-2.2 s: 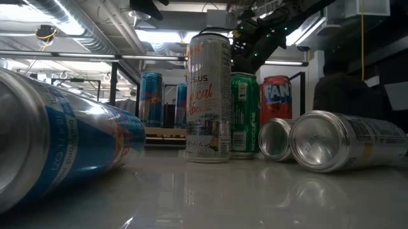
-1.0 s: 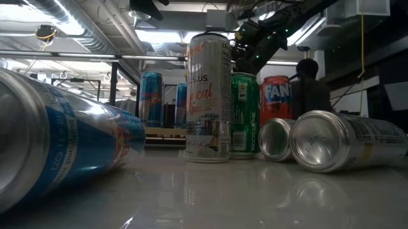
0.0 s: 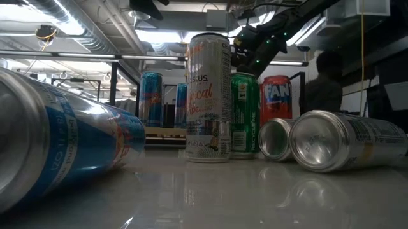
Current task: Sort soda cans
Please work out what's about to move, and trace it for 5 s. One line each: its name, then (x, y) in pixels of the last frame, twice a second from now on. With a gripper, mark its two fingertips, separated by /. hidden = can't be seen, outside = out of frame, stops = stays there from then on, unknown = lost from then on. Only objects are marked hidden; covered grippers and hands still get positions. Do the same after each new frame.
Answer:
white can with yellow patch: (349, 141) (349, 141) (349, 141) (349, 141) (349, 141) (349, 141) (349, 141) (356, 142) (374, 142) (391, 143) (406, 144)
slim silver-white can: (302, 140) (302, 140) (302, 140) (302, 140) (302, 140) (302, 140) (302, 140) (305, 140) (311, 140) (317, 140) (319, 140)
robot's left gripper: (163, 21)/(168, 6) (163, 21)/(168, 6) (166, 21)/(171, 7) (185, 37)/(186, 22) (203, 65)/(205, 55) (206, 78)/(208, 70) (208, 94)/(210, 87) (216, 93)/(219, 86) (217, 91)/(222, 88) (206, 90)/(208, 85) (206, 90)/(208, 85)
robot's right gripper: (228, 98)/(230, 99) (229, 83)/(232, 85) (239, 49)/(236, 55) (267, 45)/(255, 57) (283, 69)/(270, 75) (271, 78)/(261, 81) (262, 77)/(255, 79) (258, 82)/(251, 86) (258, 82)/(250, 86) (274, 87)/(263, 89) (352, 52)/(322, 71)

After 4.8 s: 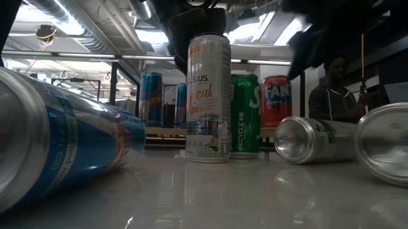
white Celsius Tropical Vibe can: (208, 99) (208, 99) (208, 99) (208, 99) (208, 99) (208, 99) (208, 99) (208, 99) (209, 98) (213, 98) (220, 99)
white can with yellow patch: (402, 144) (407, 144) hidden hidden hidden (382, 144) (362, 142) (348, 141) (345, 141) (346, 141) (348, 141)
slim silver-white can: (321, 141) (317, 140) (319, 140) (321, 141) (320, 141) (320, 141) (319, 141) (314, 140) (310, 140) stops
robot's left gripper: (206, 90)/(208, 85) (206, 90)/(208, 84) (206, 90)/(209, 84) (206, 90)/(209, 84) (206, 90)/(209, 85) (207, 90)/(210, 84) (214, 87)/(217, 79) (218, 85)/(221, 76) (208, 95)/(209, 89) (216, 101)/(218, 95) (218, 98)/(224, 96)
robot's right gripper: (311, 64)/(291, 76) outside/(366, 71) outside outside outside/(374, 92) (366, 44)/(340, 60) (288, 74)/(291, 75) (266, 91)/(271, 88) (264, 91)/(270, 88) (264, 90)/(269, 89) (263, 87)/(266, 88)

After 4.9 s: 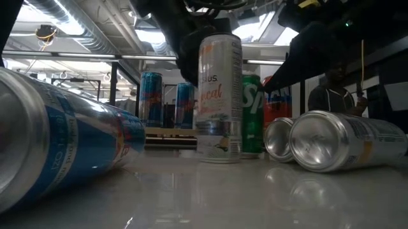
robot's left gripper: (217, 100)/(222, 97) (214, 100)/(219, 99) (217, 99)/(221, 95) (223, 95)/(229, 91) (224, 91)/(230, 88) (208, 64)/(213, 57) (187, 48)/(188, 39) stops
robot's right gripper: (263, 87)/(266, 88) (265, 79)/(268, 81) (265, 78)/(270, 78) (261, 79)/(265, 81) (261, 70)/(264, 73) (255, 28)/(253, 38) (249, 15)/(245, 37) (248, 55)/(243, 68) (245, 65)/(244, 77) (240, 75)/(246, 87) (238, 82)/(245, 93)

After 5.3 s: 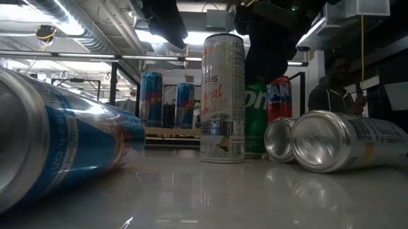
green Sprite can: (251, 116) (251, 116) (251, 116) (247, 99) (242, 82) (235, 77) (235, 91) (236, 100) (237, 103) stops
robot's left gripper: (184, 48)/(186, 39) (184, 48)/(186, 39) (184, 48)/(186, 39) (183, 43)/(185, 33) (179, 38)/(180, 28) stops
robot's right gripper: (237, 82)/(245, 93) (237, 92)/(246, 101) (238, 92)/(245, 100) (239, 85)/(242, 96) (236, 54)/(234, 65) (234, 61)/(232, 66) (236, 78)/(235, 81) (237, 88)/(235, 90) stops

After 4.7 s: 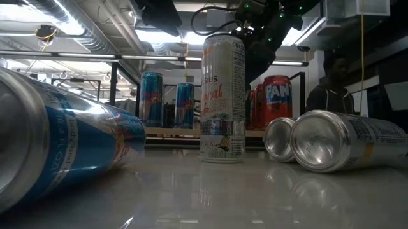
robot's left gripper: (178, 36)/(181, 27) (178, 36)/(181, 27) (178, 36)/(181, 27) (178, 36)/(181, 27) (178, 36)/(181, 27) (178, 36)/(181, 27) (179, 36)/(181, 27) (179, 36)/(181, 27) (177, 33)/(179, 21) (93, 25)/(91, 1) (40, 16)/outside
robot's right gripper: (236, 89)/(235, 90) (237, 89)/(235, 91) (234, 87)/(234, 88) (238, 74)/(238, 78) (225, 42)/(224, 54) (234, 48)/(232, 64) (235, 78)/(236, 86) (234, 85)/(239, 91) (231, 82)/(234, 89) stops

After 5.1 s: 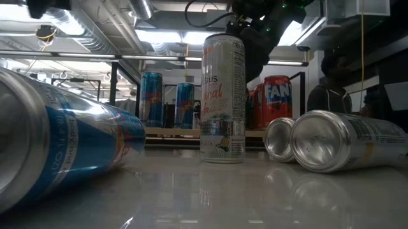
robot's left gripper: (33, 16)/outside outside outside outside outside outside outside outside (31, 87)/(60, 83) (56, 92)/(86, 90) (55, 92)/(91, 89)
robot's right gripper: (229, 80)/(233, 89) (230, 80)/(233, 89) (230, 80)/(233, 88) (230, 80)/(233, 88) (230, 80)/(233, 88) (230, 80)/(233, 88) (230, 80)/(233, 88) (230, 80)/(233, 88) (221, 65)/(226, 76) stops

